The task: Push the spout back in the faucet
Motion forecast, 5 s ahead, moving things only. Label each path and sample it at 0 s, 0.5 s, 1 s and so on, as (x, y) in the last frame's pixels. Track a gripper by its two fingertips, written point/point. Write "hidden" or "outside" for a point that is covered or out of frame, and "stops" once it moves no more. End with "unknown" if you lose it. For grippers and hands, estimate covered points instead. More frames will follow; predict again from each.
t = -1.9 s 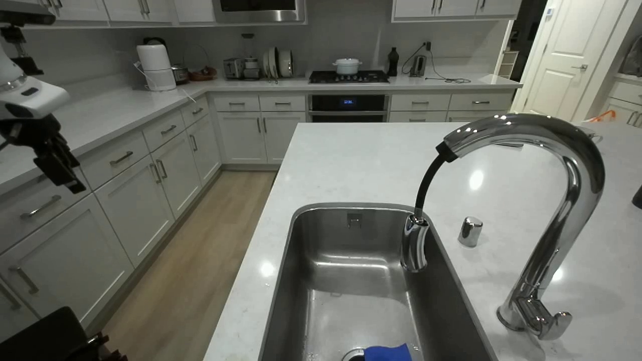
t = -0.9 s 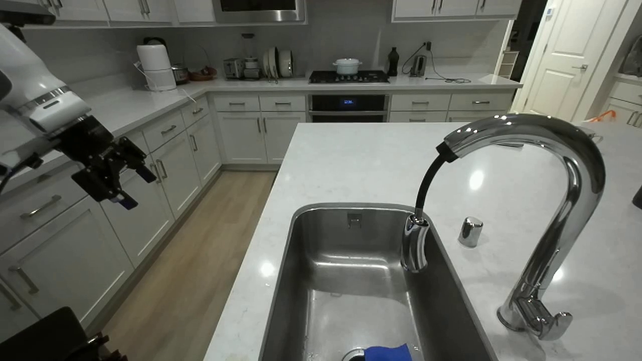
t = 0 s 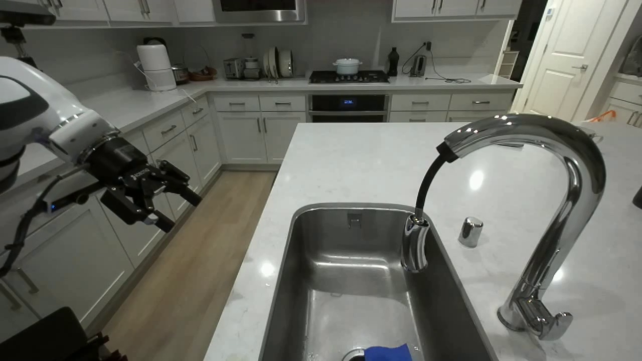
gripper: (174, 228)/(198, 204) (226, 237)/(243, 215) (285, 242)/(293, 221) (324, 231)/(324, 212) (351, 240)/(350, 222) (367, 243)/(367, 226) (374, 247)/(375, 228) (373, 247)/(375, 229) (376, 252)/(380, 232) (381, 257)/(389, 232) (387, 260)/(396, 234)

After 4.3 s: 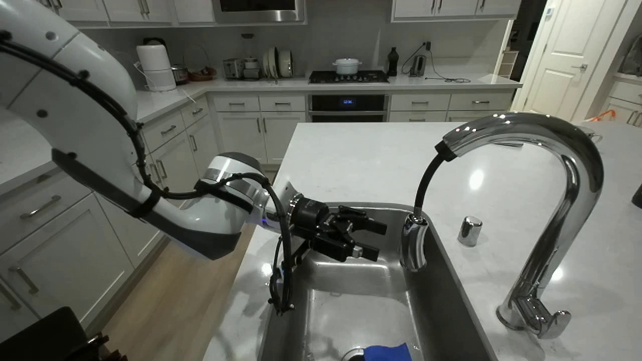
chrome faucet spray head: (414, 244) (414, 244) (414, 244) (414, 244) (414, 244) (415, 243) (416, 240) (416, 238) (415, 232) (414, 224) (412, 215)
gripper: (378, 255)/(386, 232) (384, 260)/(392, 234) (392, 258)/(400, 232) (404, 258)/(411, 232) (414, 267)/(419, 241) (422, 262)/(425, 245) (425, 261)/(428, 248) (425, 259)/(428, 247) (426, 251)/(426, 239) (428, 242)/(427, 229) (425, 234)/(423, 221)

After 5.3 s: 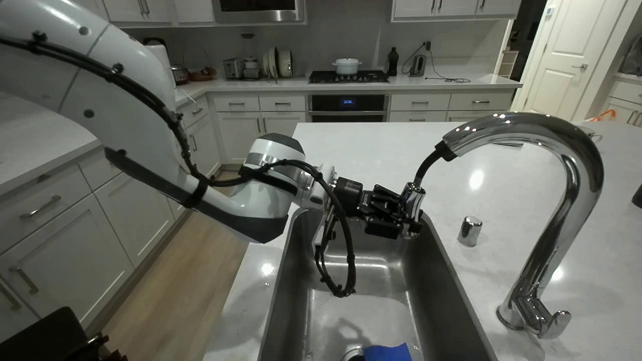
chrome faucet spray head: (410, 210) (406, 207) (398, 202) (397, 194) (402, 198) (414, 200) (420, 192) (424, 189) (430, 187) (433, 185) (427, 182)
gripper: (423, 229)/(421, 216) (417, 230)/(417, 219) (404, 225)/(405, 215) (399, 216)/(403, 205) (404, 220)/(409, 206) (420, 224)/(422, 208) (428, 208)/(429, 193) (435, 206)/(435, 191) (444, 202)/(444, 187) (450, 200)/(448, 185) (444, 199)/(440, 185)

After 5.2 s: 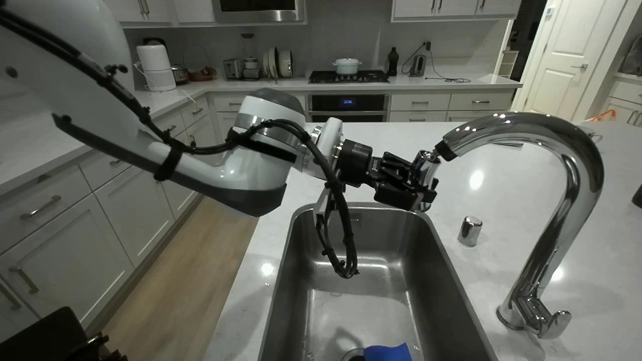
gripper: (439, 199)/(436, 186) (432, 203)/(428, 191) (430, 207)/(426, 195) (431, 215)/(428, 201) (431, 211)/(430, 197) (433, 204)/(432, 189) (434, 197)/(435, 180) (435, 191)/(436, 174) (433, 185)/(436, 157) (417, 191)/(419, 165) (393, 220)/(398, 207)

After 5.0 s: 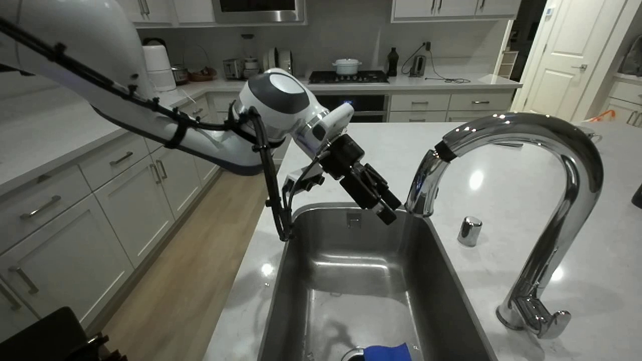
gripper: (393, 220)/(398, 207) (400, 234)/(403, 225) (411, 251)/(414, 239) (422, 248)/(422, 239) (420, 239)/(420, 239) (416, 226)/(416, 226) (415, 218)/(415, 218) (414, 215)/(414, 215) (414, 215)/(414, 215) (411, 213)/(411, 213) (408, 211)/(408, 211)

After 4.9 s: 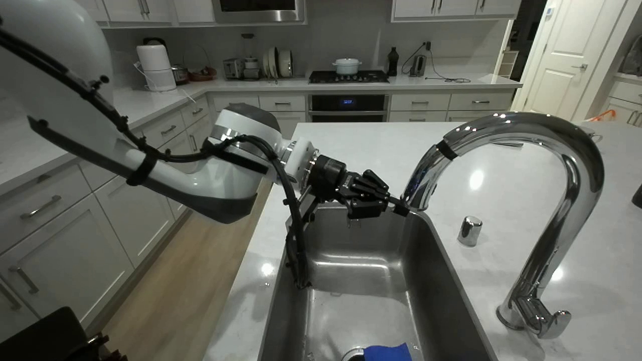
gripper: (409, 211)/(409, 211) (409, 215)/(409, 214) (409, 216)/(409, 216) (404, 196)/(404, 196) (404, 194)/(405, 192) (402, 199)/(403, 184) (403, 204)/(402, 187) (407, 204)/(402, 191) (409, 206)/(400, 198) (407, 223)/(393, 217) (398, 229)/(383, 223)

